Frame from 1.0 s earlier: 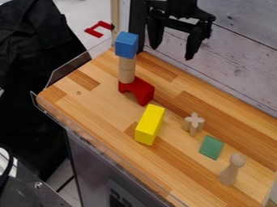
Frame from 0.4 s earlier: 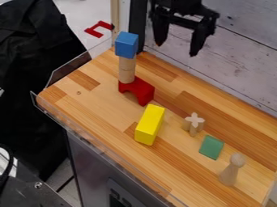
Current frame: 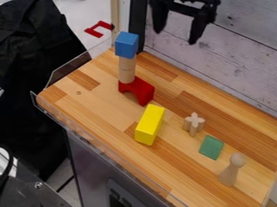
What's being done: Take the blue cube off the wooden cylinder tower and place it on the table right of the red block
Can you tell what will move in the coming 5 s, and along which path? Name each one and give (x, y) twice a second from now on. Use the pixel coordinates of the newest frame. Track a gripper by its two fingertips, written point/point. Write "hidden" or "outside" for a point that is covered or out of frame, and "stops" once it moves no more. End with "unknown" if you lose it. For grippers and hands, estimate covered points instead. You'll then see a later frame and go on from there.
blue cube: (126, 45) (126, 45) (126, 45) (126, 45) (126, 45) (130, 43) (147, 33) (171, 25) (174, 45) (183, 72) (184, 91)
black robot gripper: (158, 33)/(191, 44) (121, 19)/(157, 27) (110, 22)/(146, 29) (109, 33)/(144, 39) (110, 39)/(144, 45) (120, 38)/(143, 42) (137, 28)/(159, 33) (161, 19)/(183, 26) (165, 38)/(187, 46) (174, 66)/(195, 74) (175, 84)/(196, 92)

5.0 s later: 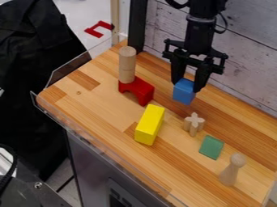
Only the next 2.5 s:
blue cube: (184, 91) (182, 92) (176, 93) (174, 98) stops
black robot gripper: (175, 84)/(196, 92) (173, 86)/(193, 94) (167, 87)/(188, 96) (164, 86)/(188, 96) (164, 58)/(197, 69) (152, 49)/(186, 61)

